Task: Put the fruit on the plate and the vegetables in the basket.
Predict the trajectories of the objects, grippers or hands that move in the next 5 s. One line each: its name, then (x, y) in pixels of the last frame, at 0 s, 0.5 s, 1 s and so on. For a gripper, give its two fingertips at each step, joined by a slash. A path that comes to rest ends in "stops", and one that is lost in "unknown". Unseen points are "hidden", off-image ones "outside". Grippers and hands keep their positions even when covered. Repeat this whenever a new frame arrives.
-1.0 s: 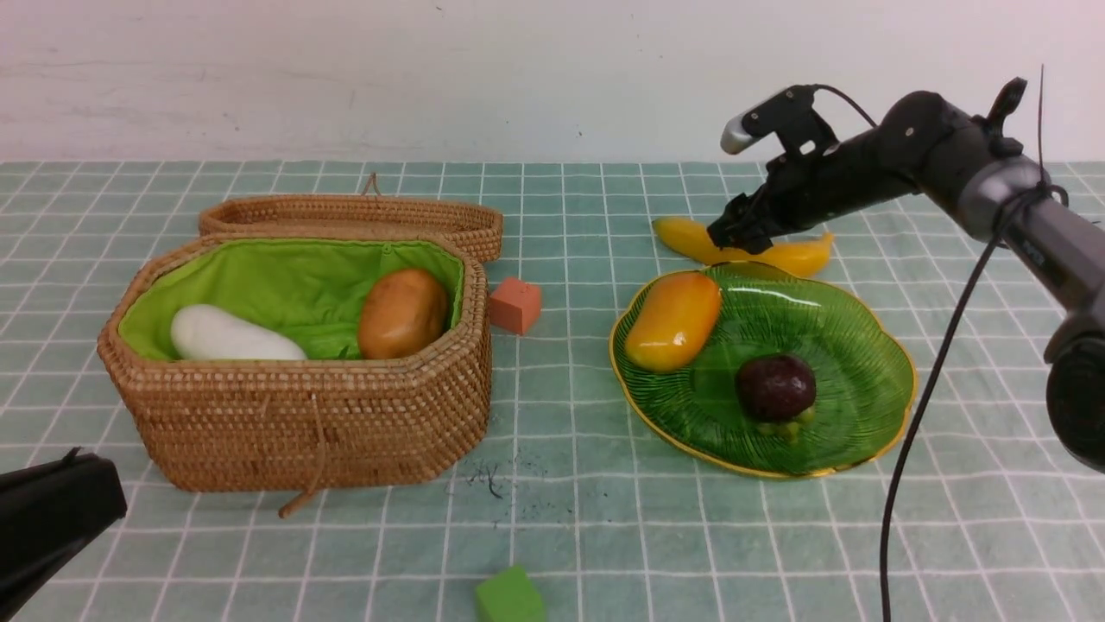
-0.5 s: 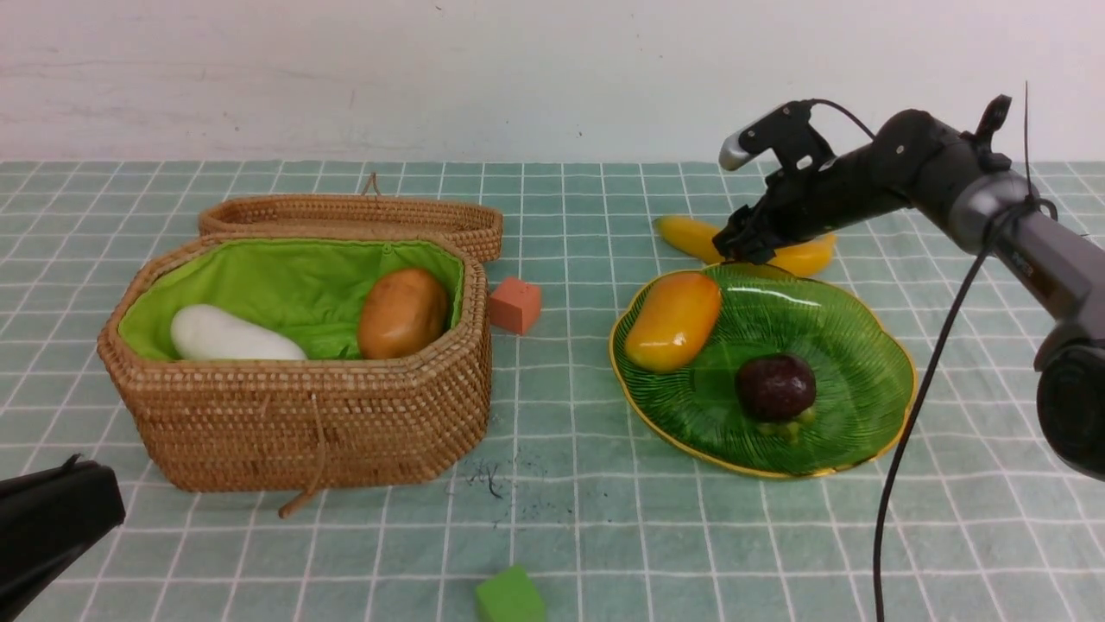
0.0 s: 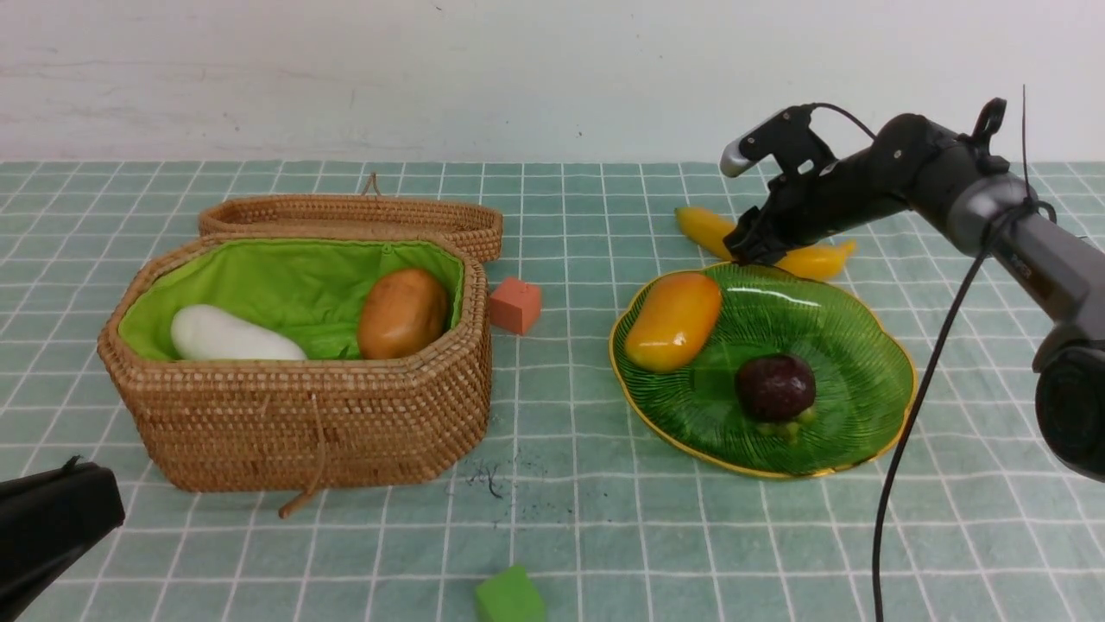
yellow banana: (763, 249) (767, 248) (777, 242) (790, 241) (801, 257) (810, 282) (818, 306) (814, 317) (805, 339) (793, 366) (791, 371)
dark purple mangosteen: (775, 390) (775, 390) (775, 390) (775, 390) (775, 390) (775, 390) (775, 390) (775, 390) (763, 395) (747, 401) (744, 403)
robot's left gripper: (104, 488)/(107, 490) (104, 488)/(107, 490) (104, 488)/(107, 490) (104, 488)/(107, 490) (104, 488)/(107, 490) (106, 482)/(109, 484) (163, 530)/(166, 534) (177, 551)/(180, 555) (177, 552)/(179, 554) (177, 550)/(179, 553) (49, 611)/(49, 611)
robot's right gripper: (731, 247)/(754, 230) (733, 246)/(752, 230) (735, 243)/(754, 228) (759, 229)/(780, 216) (792, 201)/(815, 191) (828, 147)/(856, 144) (800, 274)/(830, 272) (756, 285)/(785, 282) (750, 288)/(789, 283) (755, 280)/(796, 275) (1019, 314)/(1019, 314)

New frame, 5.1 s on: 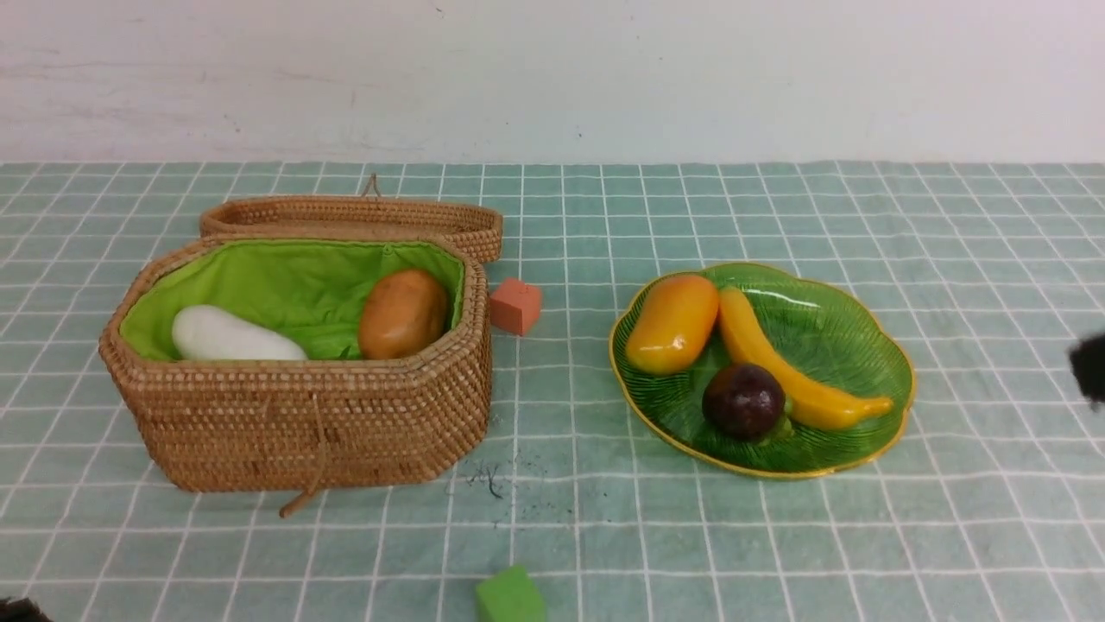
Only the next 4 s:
robot's left gripper: outside outside outside outside outside outside (46, 550)/(53, 555) outside outside
robot's right gripper: (1088, 382)/(1089, 382) outside outside outside outside stops

